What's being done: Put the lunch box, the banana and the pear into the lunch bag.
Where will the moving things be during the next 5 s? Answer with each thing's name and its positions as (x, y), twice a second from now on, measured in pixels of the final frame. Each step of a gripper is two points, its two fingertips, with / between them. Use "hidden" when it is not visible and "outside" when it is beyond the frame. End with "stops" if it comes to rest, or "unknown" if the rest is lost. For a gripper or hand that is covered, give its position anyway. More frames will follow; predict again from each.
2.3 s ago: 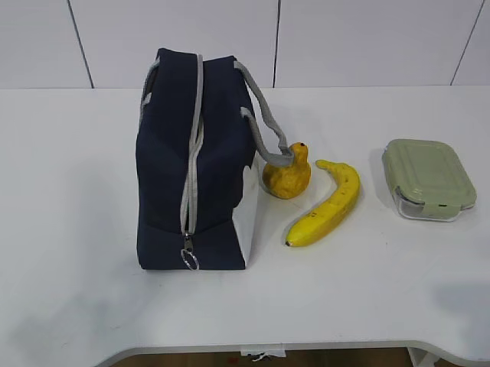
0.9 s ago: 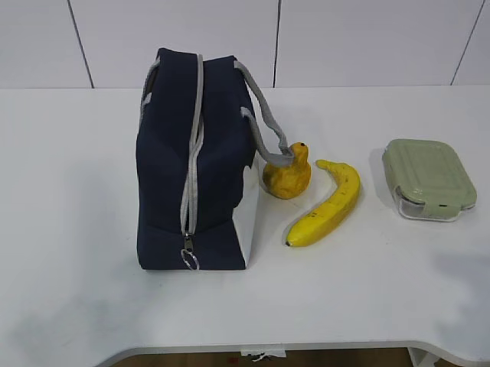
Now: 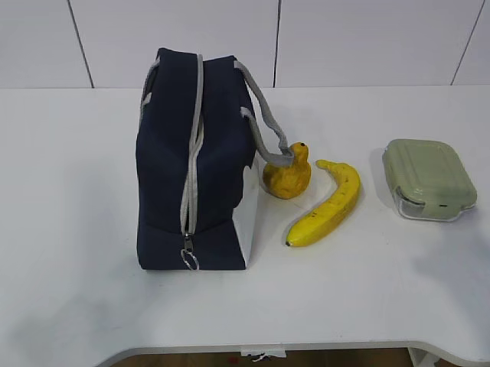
green-lidded lunch box: (429, 180) (429, 180) (429, 180) (429, 180) (429, 180) (429, 180) (429, 180) (429, 180) (427, 180) (423, 179) (410, 178)
robot's right gripper: outside outside outside outside outside outside outside (482, 167)/outside (475, 160)/(488, 180) (450, 166)/(463, 185) (432, 166)/(447, 187)

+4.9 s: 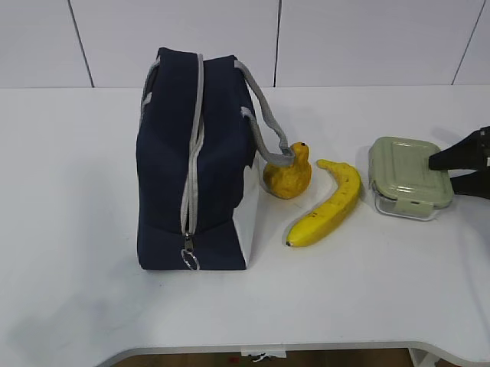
green-lidded lunch box: (410, 178) (410, 178) (410, 178) (409, 178) (407, 178) (403, 177) (401, 178) (404, 178) (412, 159) (392, 126) (351, 93)
robot's right gripper: (434, 166)/(448, 185) (429, 160)/(444, 183) (428, 166)/(442, 187) (419, 166)/(433, 187) (417, 166)/(430, 187) (418, 167)/(429, 184) (419, 168)/(428, 184) (420, 168)/(428, 185) (434, 144)/(445, 162) (424, 104)/(435, 123) (383, 63)/(394, 85)

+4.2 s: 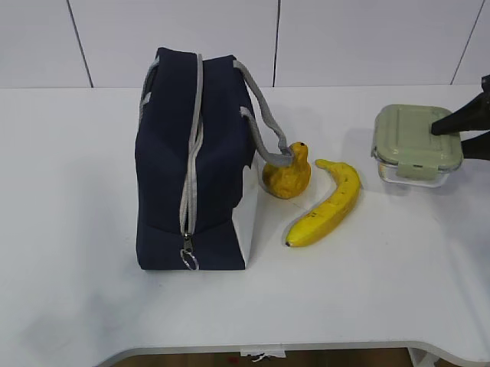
navy lunch bag: (197, 162) (197, 162) (197, 162) (197, 162) (197, 162) (196, 164) (195, 167) (198, 169) (200, 162) (190, 169) (180, 176)
green-lidded lunch box: (417, 145) (376, 113) (334, 80) (296, 63) (277, 43) (258, 27) (225, 61) (244, 120) (219, 120) (208, 139) (197, 158)
robot's left gripper: outside outside outside (74, 102)/(93, 84) (155, 104)/(172, 87) (166, 114)/(170, 110) (166, 120)/(167, 119) (162, 119)/(163, 118) (175, 94)/(176, 93) (170, 112)/(171, 111) (142, 148)/(143, 148)
robot's right gripper: (436, 130)/(447, 148) (412, 85)/(423, 105) (355, 57)/(366, 80) (310, 44)/(320, 70) (298, 25)/(307, 54) outside/(284, 19) (243, 41)/(256, 67) (267, 104)/(283, 119) (220, 99)/(238, 116) (202, 115)/(220, 131) (180, 145)/(200, 158)

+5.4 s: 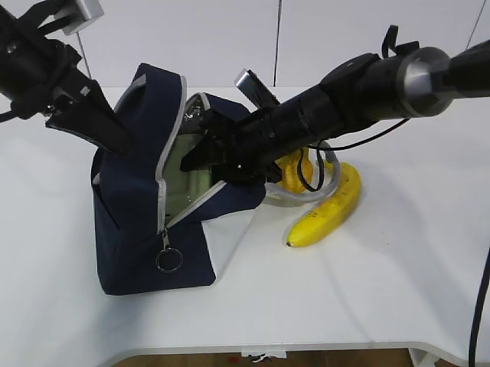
green-lidded lunch box: (188, 174) (181, 181) (174, 189) (171, 193) stops
robot's right gripper: (184, 165)/(203, 178) (171, 151)/(204, 170) (204, 134)/(241, 141) (242, 101)/(282, 103) (307, 125)/(352, 120) (348, 161)/(398, 156) (345, 161)/(395, 169) (339, 179)/(387, 189) (325, 189)/(370, 201) (321, 202)/(364, 214) (328, 202)/(356, 210)

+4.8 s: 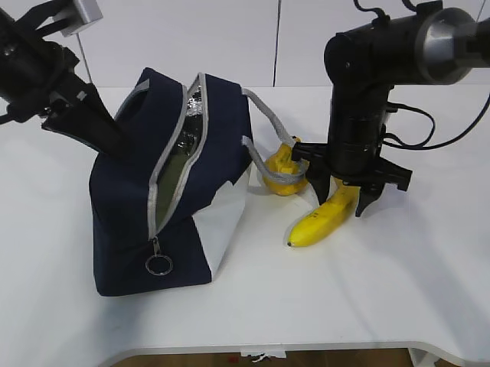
yellow banana: (334, 206) (338, 209) (343, 212) (359, 208) (372, 161) (307, 105) (219, 49) (203, 75) (201, 118) (198, 136) (192, 139)
yellow pear: (286, 169) (287, 169) (287, 169) (288, 169) (288, 169) (288, 169) (288, 169) (292, 170) (296, 171) (300, 171) (305, 172)
robot's left gripper: (137, 153)/(138, 153) (137, 153)/(138, 153) (137, 153)/(138, 153) (137, 153)/(138, 153) (137, 153)/(138, 153) (137, 153)/(138, 153) (138, 152)/(139, 151) (148, 141)/(149, 140) (150, 129)/(151, 129) (151, 118)/(152, 117) (148, 116)/(149, 116)
robot's right gripper: (325, 202)/(357, 211) (328, 202)/(355, 209) (332, 202)/(352, 207) (357, 203)/(379, 204) (366, 157)/(388, 155) (322, 54)/(346, 57) (205, 18)/(225, 31) (181, 70)/(199, 82) (190, 130)/(206, 139) (201, 146)/(227, 155) (194, 98)/(229, 109)

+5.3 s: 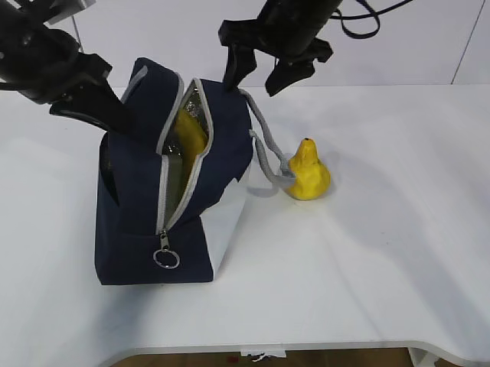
yellow banana: (189, 141) (187, 141) (185, 142) (185, 142) (185, 142) (185, 142) (185, 142) (185, 142) (189, 146) (193, 150) (188, 149)
yellow pear: (308, 172) (308, 172) (308, 172) (308, 172) (297, 159) (276, 131) (254, 104) (216, 102) (191, 138) (179, 167) (176, 169)
robot's left gripper: (138, 128)/(139, 128) (137, 132)/(138, 132) (136, 134)/(137, 133) (136, 134)/(137, 134) (136, 134)/(137, 134) (136, 135)/(137, 134) (136, 135)/(137, 135) (136, 135)/(137, 135) (141, 133)/(142, 132) (149, 127)/(150, 127) (149, 127)/(150, 127)
robot's right gripper: (230, 87)/(267, 90) (280, 103)/(318, 98) (296, 138)/(330, 130) (294, 157)/(327, 150) (297, 159)/(321, 153) (301, 154)/(317, 150) (290, 76)/(309, 74) (213, 69)/(230, 75) (198, 116)/(214, 121) (181, 118)/(217, 130) (230, 97)/(269, 99)

